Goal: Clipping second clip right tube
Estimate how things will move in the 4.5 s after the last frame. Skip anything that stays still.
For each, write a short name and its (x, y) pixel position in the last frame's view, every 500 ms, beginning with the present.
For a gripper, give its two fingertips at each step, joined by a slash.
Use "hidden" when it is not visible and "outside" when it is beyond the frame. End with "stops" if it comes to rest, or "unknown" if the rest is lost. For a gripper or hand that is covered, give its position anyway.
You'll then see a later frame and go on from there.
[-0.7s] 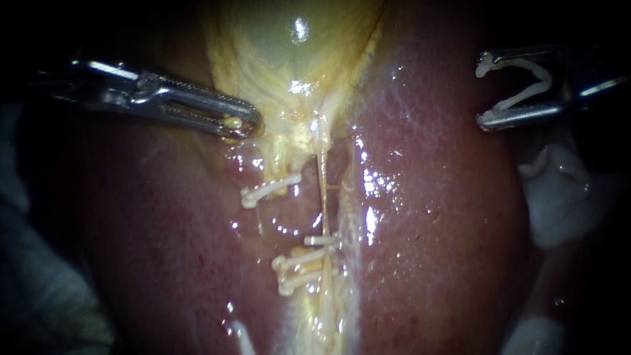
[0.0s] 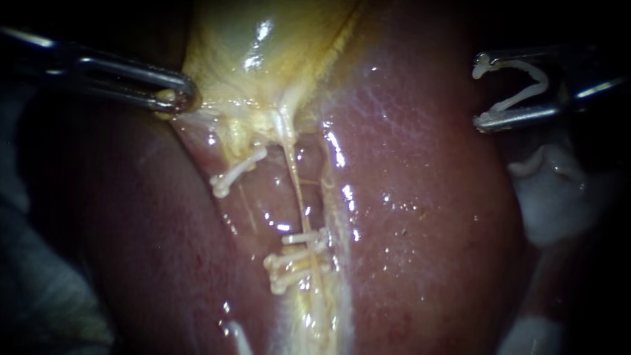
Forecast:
white surgical clip: (512, 88) (456, 127) (401, 167) (359, 193) (339, 203) (319, 213) (303, 221) (301, 226) (303, 238) (305, 251)
right gripper: (475, 59)/(475, 123) (421, 102)/(421, 160) (366, 145)/(368, 196) (327, 176)/(326, 220) (312, 187)/(304, 227) (292, 199)/(285, 235) (266, 211)/(268, 241) (263, 218)/(264, 244) (264, 224)/(265, 241) (263, 226)/(265, 237)

